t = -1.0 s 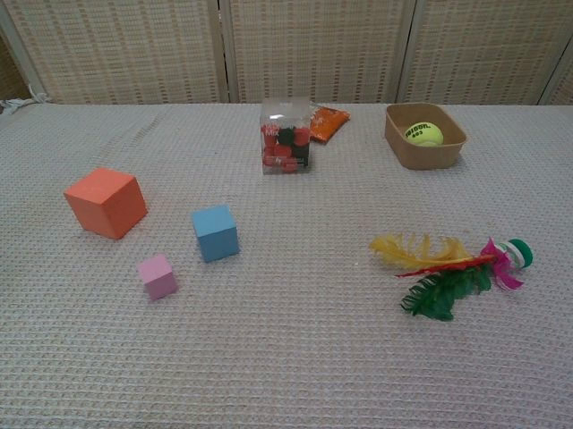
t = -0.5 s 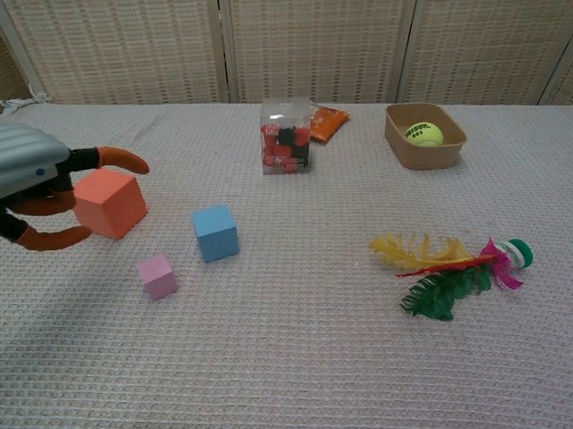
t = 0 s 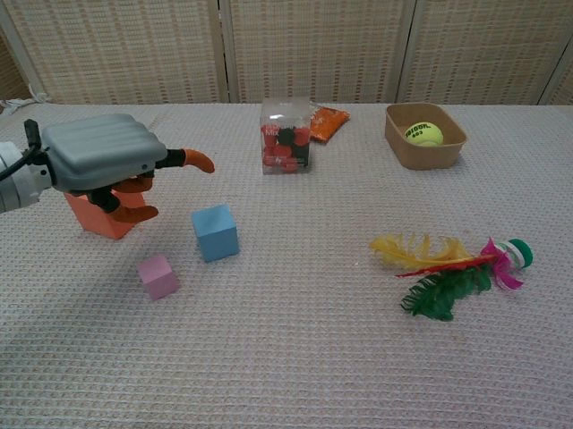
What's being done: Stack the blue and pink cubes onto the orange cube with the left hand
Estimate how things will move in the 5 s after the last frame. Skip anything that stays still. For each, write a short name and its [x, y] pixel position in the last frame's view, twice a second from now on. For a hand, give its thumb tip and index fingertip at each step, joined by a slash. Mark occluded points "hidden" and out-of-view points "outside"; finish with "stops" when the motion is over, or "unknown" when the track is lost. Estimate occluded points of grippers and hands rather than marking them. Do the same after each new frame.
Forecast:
blue cube: [216, 233] [216, 233] [216, 233] [211, 238] [192, 206] [108, 152] [74, 169] [87, 169] stops
left robot hand: [158, 211]/[213, 171] [176, 229]/[232, 193] [184, 233]/[241, 202] [187, 240]/[230, 219] [167, 211]/[207, 181] [86, 156]/[119, 126] [53, 170]/[86, 145] [67, 169]/[98, 144] [68, 168]/[98, 144] [70, 171]/[100, 147] [66, 173]/[111, 137]

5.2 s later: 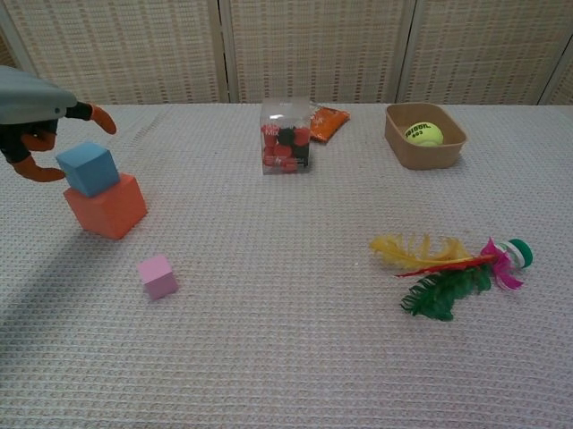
pink cube: [158, 276] [158, 276] [158, 276] [158, 276] [158, 276] [158, 282] [87, 227] [21, 155] [53, 132] [81, 136] [83, 138]
left robot hand: [64, 174]/[115, 132] [55, 270]/[119, 214] [102, 287]/[158, 245] [125, 289]/[174, 254] [138, 284]/[176, 259] [145, 290]/[171, 272] [77, 235]/[97, 212] [13, 162]/[31, 139] [44, 138]/[65, 118] [73, 142]/[93, 123] [73, 144]/[94, 126]

